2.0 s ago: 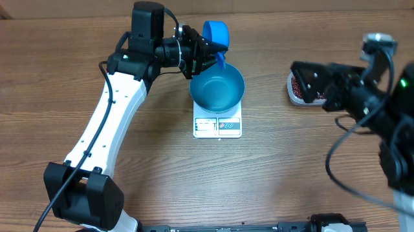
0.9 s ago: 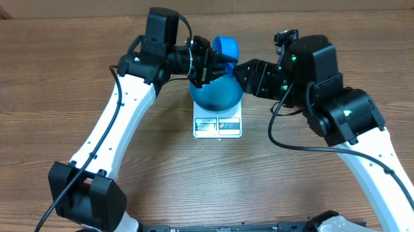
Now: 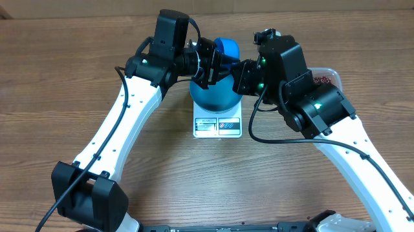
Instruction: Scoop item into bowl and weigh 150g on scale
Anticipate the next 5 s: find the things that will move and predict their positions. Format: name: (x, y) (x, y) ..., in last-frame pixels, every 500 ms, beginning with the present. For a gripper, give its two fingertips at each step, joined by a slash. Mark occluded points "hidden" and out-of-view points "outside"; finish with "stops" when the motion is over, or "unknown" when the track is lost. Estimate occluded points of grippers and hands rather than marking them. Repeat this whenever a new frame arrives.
blue measuring scoop: (228, 54) (232, 63) (313, 44) (329, 75) (325, 79) (322, 83) stops
robot's left gripper: (236, 66)/(237, 61) (228, 78)/(240, 45) (215, 62)/(235, 41) (211, 67)/(234, 53) (203, 72)/(229, 58) (202, 73)/(227, 60) (202, 73)/(227, 60) (199, 72)/(225, 59) (193, 73)/(220, 60) stops
robot's right gripper: (236, 69)/(236, 69) (243, 70)/(243, 70) (326, 55)/(326, 55) (338, 69)/(338, 69) (327, 77)/(327, 77) (323, 76)/(326, 77) (313, 78)/(339, 80) (332, 56)/(360, 62) (313, 77)/(336, 82) (317, 76)/(330, 78) (321, 76)/(328, 77)

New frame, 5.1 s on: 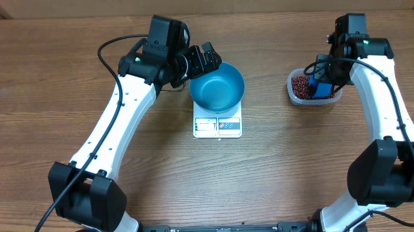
robot's right gripper: (321, 76)/(327, 77) (321, 77)/(327, 78) (319, 77)/(325, 78) (319, 78)/(324, 79) (319, 78)/(325, 79) (319, 80)/(322, 80) (317, 76)/(325, 77) (321, 78)/(321, 78) (326, 73)/(326, 73) (324, 72)/(324, 72) (323, 70)/(323, 70)

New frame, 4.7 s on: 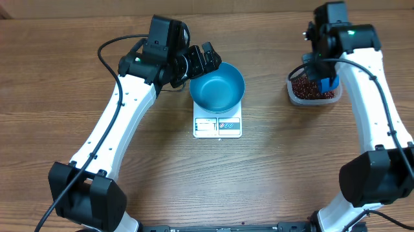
blue measuring scoop: (328, 80) (325, 82) (323, 84) (322, 86) (321, 88) (321, 89) (319, 88) (316, 87) (316, 86) (325, 84) (331, 78)
robot's right gripper: (321, 70)/(321, 70) (322, 71)/(322, 71) (322, 76)/(322, 76) (317, 81)/(317, 81) (311, 84)/(311, 84) (312, 83)/(312, 83) (309, 83)/(309, 83) (312, 82)/(312, 82) (319, 84)/(319, 84) (333, 83)/(333, 83) (346, 78)/(346, 78)

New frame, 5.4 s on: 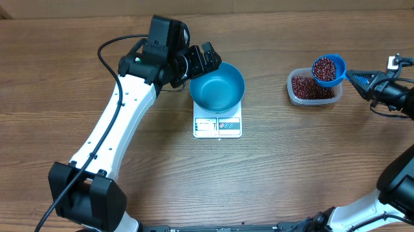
blue measuring scoop: (332, 71) (331, 77) (331, 78) (331, 78) (332, 80) stops
robot's left gripper: (193, 73)/(220, 60) (193, 72)/(220, 59) (181, 71)/(209, 58) (174, 88)/(202, 77) (197, 86)/(197, 86) (230, 112)/(230, 112) (232, 126)/(232, 126) (229, 122)/(229, 122) (228, 124)/(228, 124) (224, 125)/(224, 125) (223, 124)/(223, 124)
robot's right gripper: (347, 74)/(347, 74) (346, 79)/(346, 79) (346, 79)/(346, 79) (346, 79)/(346, 79) (346, 80)/(346, 80) stops

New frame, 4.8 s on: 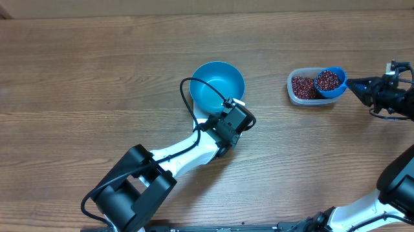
robot's left gripper: (223, 124)/(224, 124) (223, 124)/(223, 124) (223, 125)/(223, 125) (223, 125)/(223, 125) (222, 123)/(223, 123) (224, 124)/(224, 124) (225, 110)/(225, 110) (209, 119)/(209, 119) (213, 125)/(213, 125) (203, 126)/(221, 129) (192, 119)/(220, 123)

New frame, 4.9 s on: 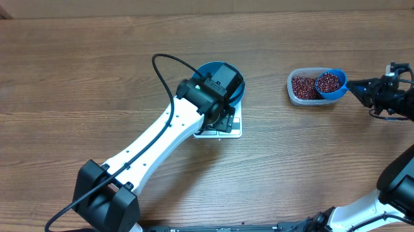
blue measuring scoop: (333, 84) (333, 84) (333, 84) (333, 84) (332, 84) (329, 73) (307, 59) (264, 62) (242, 68) (231, 67) (222, 62)
robot's left gripper: (195, 118)/(223, 123) (182, 114)/(215, 117) (189, 126)/(219, 129) (192, 128)/(221, 132) stops
robot's right gripper: (347, 85)/(347, 85) (347, 85)/(347, 85) (347, 86)/(347, 86) (347, 86)/(347, 86) (346, 85)/(346, 85) (349, 75)/(349, 75) (317, 54)/(317, 54) (269, 53)/(269, 53) (247, 61)/(247, 61) (233, 59)/(233, 59) (225, 60)/(225, 60)

